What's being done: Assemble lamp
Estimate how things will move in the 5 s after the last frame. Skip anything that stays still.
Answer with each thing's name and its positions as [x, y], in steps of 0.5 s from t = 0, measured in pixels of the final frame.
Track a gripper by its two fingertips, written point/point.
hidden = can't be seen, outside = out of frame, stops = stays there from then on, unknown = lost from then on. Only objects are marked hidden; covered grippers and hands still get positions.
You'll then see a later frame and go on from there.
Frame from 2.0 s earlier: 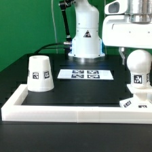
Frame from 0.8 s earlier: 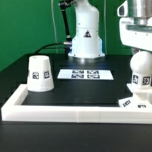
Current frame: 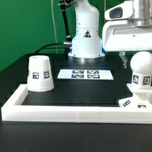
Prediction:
gripper: [131, 68]/outside [129, 69]/outside [131, 71]/outside [138, 70]/[149, 66] [143, 72]/[146, 67] [144, 73]/[142, 68] [142, 73]/[142, 69] [136, 72]/[149, 70] [133, 71]/[151, 70] [130, 71]/outside [129, 70]/outside

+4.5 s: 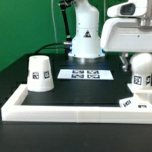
gripper: [130, 71]/outside [129, 70]/outside [131, 69]/outside [133, 69]/[150, 73] [137, 68]/[149, 73] [137, 68]/outside [135, 62]/outside [134, 61]/outside [133, 61]/outside [125, 62]/outside [101, 61]/[128, 62]

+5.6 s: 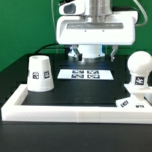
white lamp shade: [40, 74] [40, 74] [40, 74] [40, 74] [40, 74] [40, 74] [41, 74] [39, 73] [48, 66] [64, 55] [72, 48]
gripper: [79, 60]/[105, 61] [58, 57]/[82, 58] [38, 54]/[62, 55] [37, 54]/[60, 55] [41, 57]/[63, 58] [39, 62]/[61, 64] [44, 63]/[55, 64] [49, 64]/[50, 64] [56, 59]/[57, 59] [76, 43]/[77, 43] [83, 36]/[85, 36]

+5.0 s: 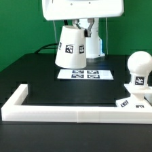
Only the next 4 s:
white lamp shade: [72, 48] [81, 42] [93, 38] [98, 36] [120, 27] [139, 31] [136, 39] [136, 47] [137, 57]
white lamp bulb: [140, 69] [140, 69] [140, 69] [140, 69] [140, 69] [140, 69] [137, 69] stops
white lamp base: [137, 100] [137, 100] [137, 100] [137, 100] [137, 100] [137, 100] [134, 100] stops
gripper: [83, 36]/[85, 36] [93, 30]/[95, 30] [108, 23]/[110, 23] [114, 21]/[116, 21] [133, 13]/[135, 13] outside [151, 24]/outside [151, 34]/outside outside

